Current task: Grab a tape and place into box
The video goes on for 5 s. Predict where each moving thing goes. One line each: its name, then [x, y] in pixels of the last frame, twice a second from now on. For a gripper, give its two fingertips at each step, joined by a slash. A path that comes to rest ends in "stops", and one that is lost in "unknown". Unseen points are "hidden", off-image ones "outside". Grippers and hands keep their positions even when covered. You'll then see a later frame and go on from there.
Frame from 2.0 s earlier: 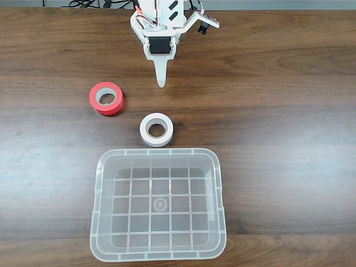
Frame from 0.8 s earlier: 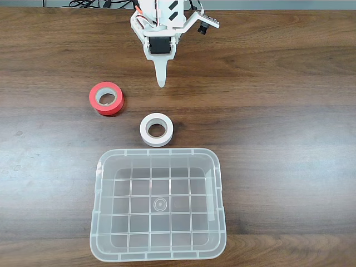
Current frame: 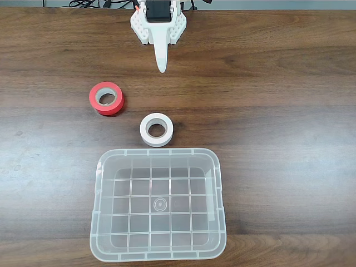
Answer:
white tape roll: [156, 130] [156, 130] [156, 130] [156, 130] [157, 129] [157, 128] [151, 123] [143, 106] [150, 152] [158, 205] [158, 212]
gripper: [161, 74]/[161, 74] [162, 79]/[162, 79] [146, 97]/[146, 97] [146, 106]/[146, 119] [154, 112]/[157, 126] [155, 113]/[156, 118] [148, 114]/[149, 118] [140, 95]/[141, 99] [154, 132]/[155, 135] [156, 192]/[157, 196] [156, 195]/[158, 207]

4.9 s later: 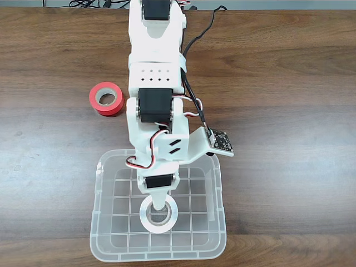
gripper: [156, 194]/[158, 203] [156, 195]/[159, 209] [156, 155]/[156, 155] [162, 47]/[162, 47] [160, 52]/[160, 52] [161, 88]/[161, 88] stops

